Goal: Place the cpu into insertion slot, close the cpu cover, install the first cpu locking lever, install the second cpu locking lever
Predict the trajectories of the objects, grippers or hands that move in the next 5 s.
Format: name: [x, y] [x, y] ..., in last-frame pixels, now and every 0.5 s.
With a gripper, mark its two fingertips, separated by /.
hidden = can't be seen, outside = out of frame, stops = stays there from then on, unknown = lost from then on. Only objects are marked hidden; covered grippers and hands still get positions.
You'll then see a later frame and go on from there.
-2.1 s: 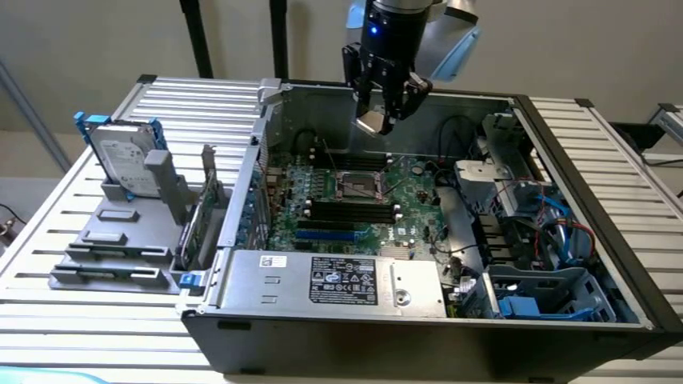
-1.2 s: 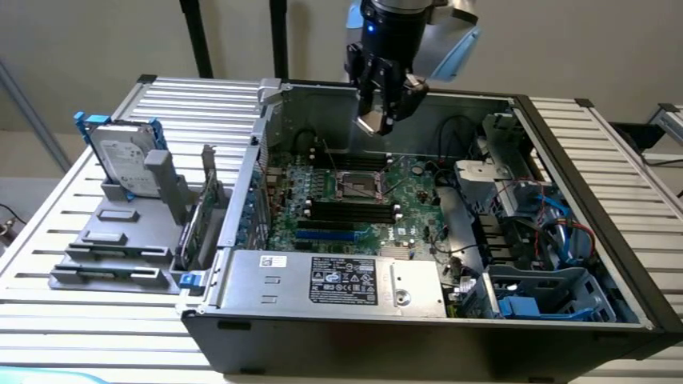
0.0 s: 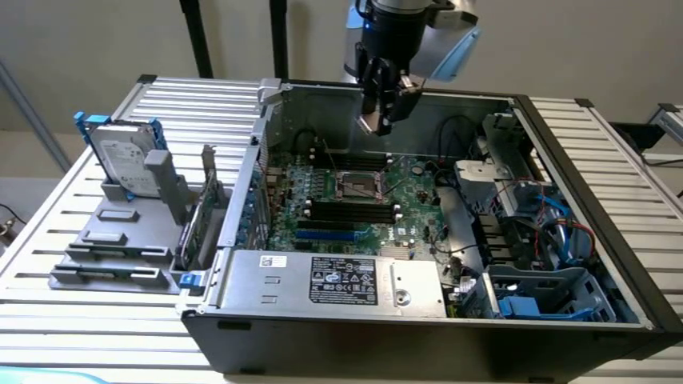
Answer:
silver square CPU: [375, 124] [375, 124] [376, 124] [377, 125] [378, 125] [379, 126] [379, 127] [378, 129] [377, 133] [374, 138] [371, 142]
gripper: [382, 133]/[369, 116] [382, 133]/[370, 116] [381, 133]/[372, 116] [380, 133]/[374, 116] [379, 134]/[375, 117] [378, 136]/[376, 118] [378, 137]/[376, 120] [377, 140]/[375, 123] [377, 144]/[374, 127] [373, 149]/[370, 131] [370, 153]/[367, 135]

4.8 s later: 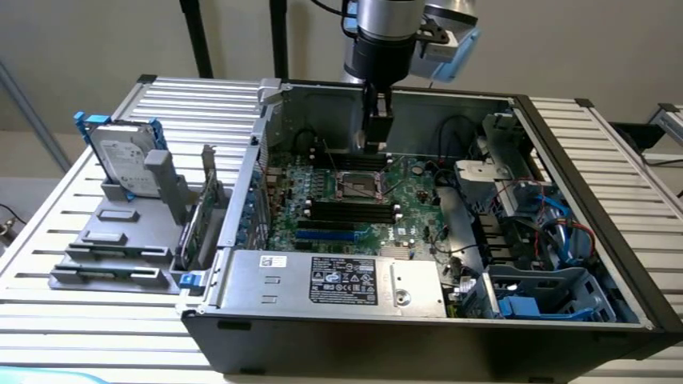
silver square CPU: [371, 141] [370, 144] [369, 147] [368, 151] [367, 156] [367, 160] [366, 164] [365, 168] [364, 171] [363, 174] [363, 177]
gripper: [370, 152]/[368, 134] [369, 155]/[367, 137] [369, 160]/[366, 141] [368, 164]/[366, 146] [367, 168]/[365, 150] [366, 173]/[364, 155] [366, 177]/[364, 159] [365, 181]/[363, 163] [363, 185]/[361, 166] stops

